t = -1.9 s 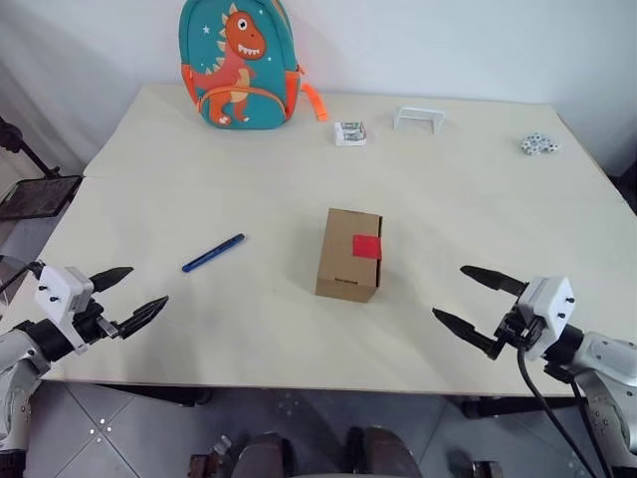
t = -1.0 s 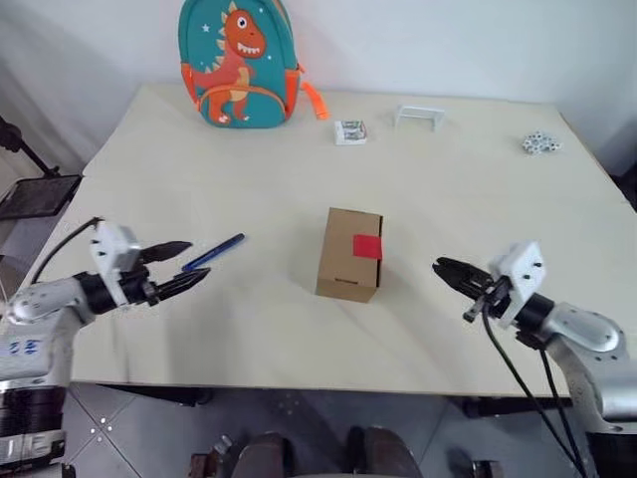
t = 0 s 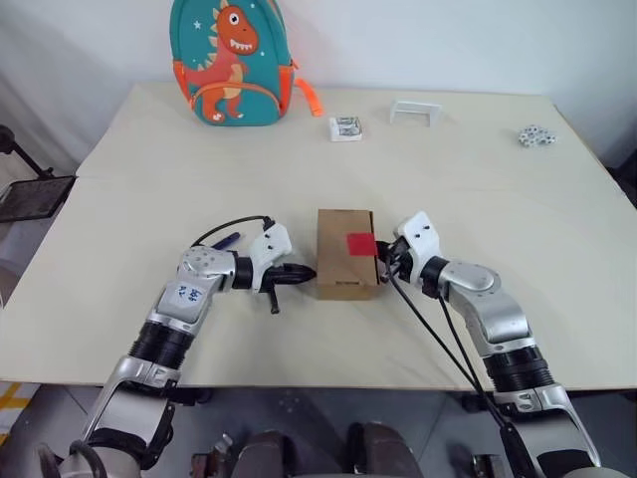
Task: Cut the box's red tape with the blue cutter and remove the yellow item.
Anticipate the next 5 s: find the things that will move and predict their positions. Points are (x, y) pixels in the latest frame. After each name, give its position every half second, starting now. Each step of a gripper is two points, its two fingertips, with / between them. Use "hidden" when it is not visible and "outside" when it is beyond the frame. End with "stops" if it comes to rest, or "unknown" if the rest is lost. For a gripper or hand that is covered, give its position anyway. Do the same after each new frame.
cardboard box with red tape: (347, 254) (338, 279) (344, 278) (344, 278) (344, 278) (344, 278) (348, 278) stops
blue cutter: (209, 252) (209, 252) (209, 252) (209, 252) (209, 252) (209, 252) (212, 251) (223, 259) (262, 318) (332, 362) (355, 350)
left gripper: (316, 272)/(316, 275) (338, 323)/(337, 327) (333, 307)/(333, 310) (219, 253)/(221, 257) (101, 272)/(128, 293) (168, 236)/(191, 263) (193, 242)/(211, 263) (214, 258)/(220, 267) (255, 312)/(252, 321) (321, 356)/(321, 367) (345, 345)/(344, 355)
right gripper: (376, 244)/(375, 247) (362, 248)/(361, 251) (371, 251)/(370, 254) (436, 235)/(430, 244) (439, 224)/(418, 279) (436, 243)/(417, 307) (432, 245)/(411, 307) (440, 247)/(416, 305) (458, 267)/(435, 320) (495, 335)/(471, 384) (406, 345)/(404, 350)

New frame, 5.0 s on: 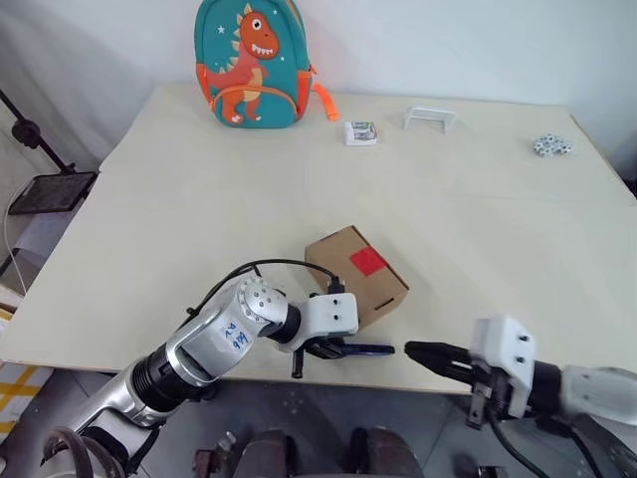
blue cutter: (355, 350) (352, 348) (352, 348) (352, 347) (351, 347) (352, 346) (355, 341) (369, 333) (389, 317) (393, 310) (393, 309)
left gripper: (345, 345)/(344, 355) (343, 344)/(342, 353) (342, 344)/(342, 353) (342, 343)/(342, 352) (341, 343)/(341, 352) (341, 341)/(341, 350) (342, 333)/(340, 343) (352, 321)/(348, 331) (371, 303)/(367, 311) (379, 296)/(374, 304) (380, 291)/(374, 303)
right gripper: (406, 345)/(404, 350) (386, 349)/(385, 354) (381, 344)/(380, 350) (376, 342)/(374, 347) (361, 344)/(360, 348) (348, 340)/(347, 346) (381, 324)/(380, 340) (412, 307)/(408, 329) (399, 296)/(387, 310) (377, 298)/(368, 308) (371, 300)/(368, 306)

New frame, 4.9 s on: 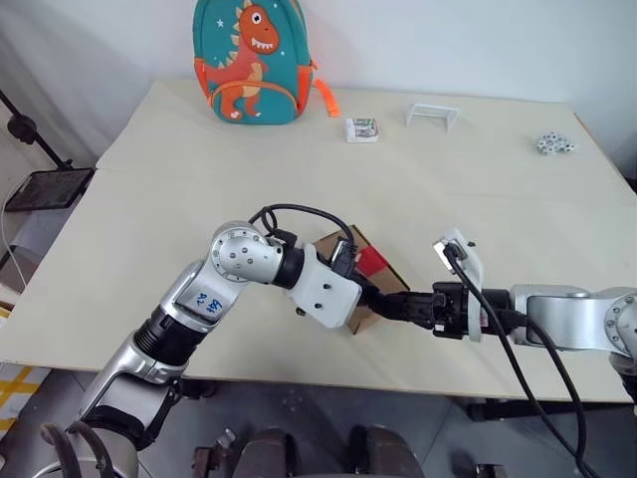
blue cutter: (393, 310) (391, 306) (390, 276) (402, 266) (413, 256) (418, 251) (411, 255) (407, 258) (408, 248) (405, 258) (408, 265)
left gripper: (380, 295)/(375, 303) (380, 275)/(367, 303) (339, 240)/(340, 304) (342, 244)/(343, 285) (346, 248)/(346, 265) (349, 251)/(349, 254) (352, 252)/(352, 255) stops
right gripper: (371, 300)/(368, 306) (370, 300)/(367, 305) (389, 282)/(387, 287) (402, 273)/(399, 278) (414, 263)/(412, 268) (418, 258)/(415, 263) (409, 260)/(406, 264) (406, 263)/(403, 267) (404, 253)/(401, 258) (404, 263)/(401, 268) (409, 272)/(407, 277)

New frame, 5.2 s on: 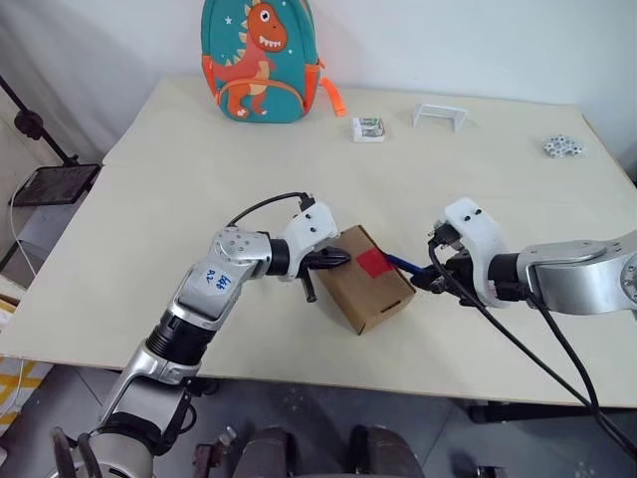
blue cutter: (410, 268) (426, 283) (429, 282) (465, 241) (597, 289) (579, 300) (561, 309) stops
left gripper: (351, 256)/(351, 259) (353, 257)/(353, 260) (354, 258)/(354, 261) (356, 260)/(356, 263) (355, 262)/(355, 265) (354, 262)/(354, 265) (349, 262)/(349, 265) (340, 270)/(340, 273) (330, 279)/(330, 281) (322, 283)/(322, 286) (307, 282)/(307, 285)
right gripper: (413, 275)/(410, 280) (425, 288)/(422, 293) (431, 288)/(428, 293) (465, 248)/(462, 253) (594, 295)/(587, 299) (593, 273)/(572, 285) (560, 229)/(532, 251) (496, 254)/(479, 269) (432, 279)/(426, 287) (405, 297)/(404, 301) (408, 306)/(408, 309)

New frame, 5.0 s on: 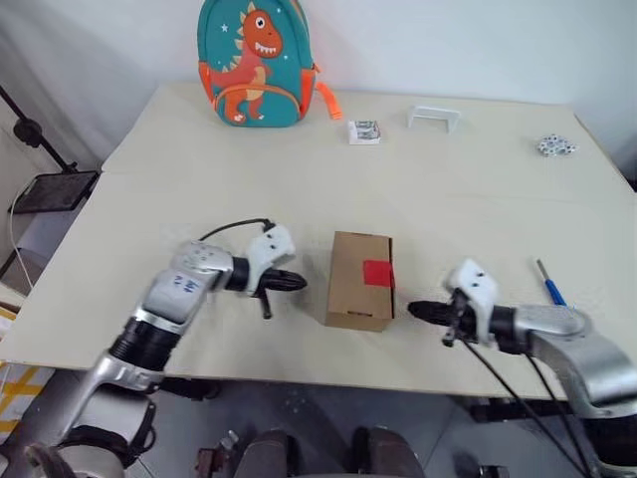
cardboard box with red tape: (361, 282) (361, 282) (361, 282) (361, 282) (361, 282) (363, 282) (371, 283) stops
left gripper: (307, 282)/(307, 285) (341, 268)/(341, 271) (360, 265)/(360, 268) (361, 269)/(361, 272) (362, 272)/(362, 275) (363, 274)/(363, 277) (368, 279)/(368, 282) (366, 280)/(366, 283) (366, 280)/(366, 283) (364, 280)/(364, 283) (361, 280)/(361, 283)
right gripper: (408, 306)/(408, 309) (399, 270)/(399, 273) (393, 262)/(393, 265) (394, 271)/(394, 274) (394, 280)/(394, 283) (395, 280)/(395, 283) (406, 284)/(406, 287) (427, 292)/(427, 295) (430, 287)/(436, 296) (419, 284)/(433, 302) (405, 284)/(419, 301)

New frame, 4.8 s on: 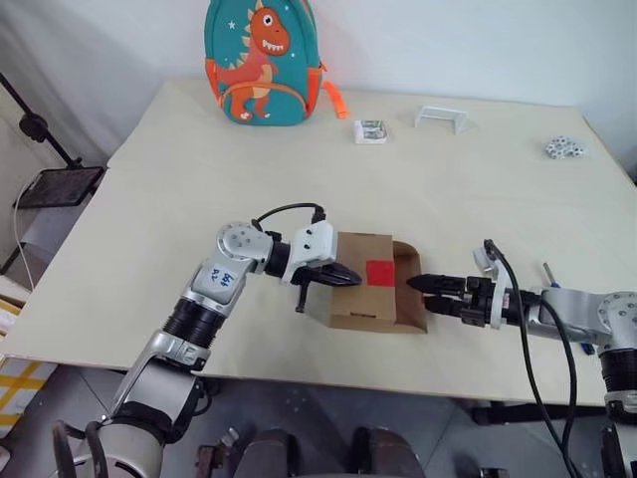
cardboard box with red tape: (376, 283) (372, 282) (367, 282) (363, 282) (363, 281) (370, 277) (378, 273) (390, 263) (411, 256) (428, 249) (428, 248)
blue cutter: (569, 313) (562, 309) (555, 305) (549, 301) (547, 301) (556, 305) (565, 310) (569, 312) (577, 318) (585, 324) (586, 325)
left gripper: (361, 280)/(361, 283) (359, 280)/(359, 283) (357, 281)/(357, 284) (356, 281)/(356, 284) (355, 280)/(355, 283) (356, 273)/(356, 276) (358, 267)/(358, 270) (366, 258)/(366, 261) (384, 255)/(384, 258) (395, 257)/(395, 260) (394, 268)/(394, 271)
right gripper: (406, 282)/(422, 302) (403, 288)/(414, 300) (400, 295)/(406, 299) (391, 291)/(394, 294) (385, 287)/(387, 289) (394, 282)/(396, 284) (403, 277)/(405, 280) (417, 265)/(418, 268) (438, 251)/(439, 254) (450, 235)/(451, 238) (447, 231)/(448, 234)

